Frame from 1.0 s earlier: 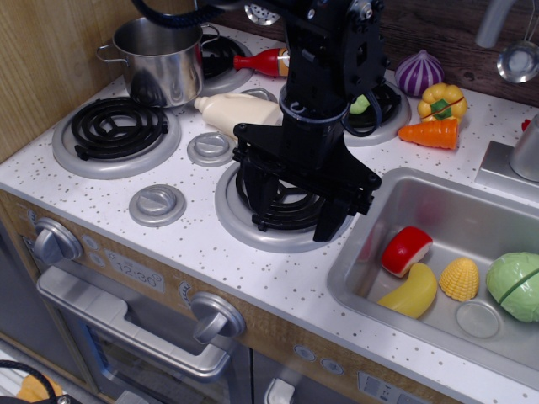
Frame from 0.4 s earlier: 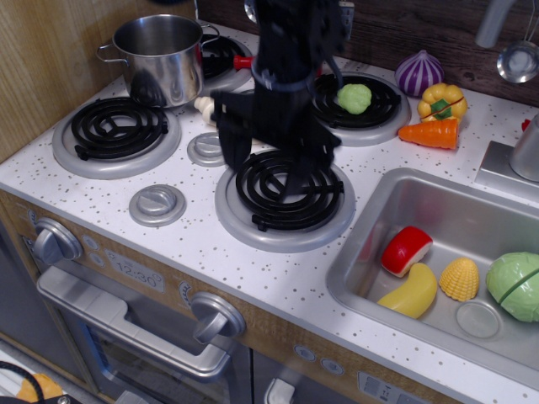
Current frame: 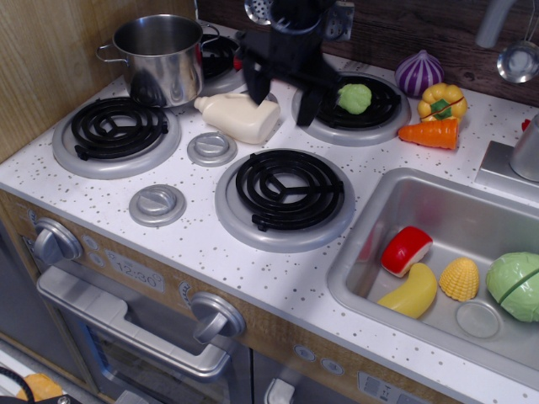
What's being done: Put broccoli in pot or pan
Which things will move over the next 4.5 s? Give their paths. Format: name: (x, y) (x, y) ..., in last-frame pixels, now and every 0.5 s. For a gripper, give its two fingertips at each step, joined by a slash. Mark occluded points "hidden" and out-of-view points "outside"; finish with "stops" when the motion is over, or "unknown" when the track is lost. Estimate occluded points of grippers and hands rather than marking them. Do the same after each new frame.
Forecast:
green toy broccoli: (355, 98) (357, 99) (365, 98) (366, 97) (366, 95) (365, 96) (362, 98) (271, 59) (179, 21) (119, 17)
black robot gripper: (257, 104)/(303, 125) (292, 92)/(333, 113) (304, 88)/(341, 109) (324, 90)/(360, 112) (342, 83)/(380, 104) (347, 87)/(382, 107) (348, 97)/(378, 114) (261, 61)/(290, 77) (175, 25)/(202, 39) (115, 24)/(135, 36)

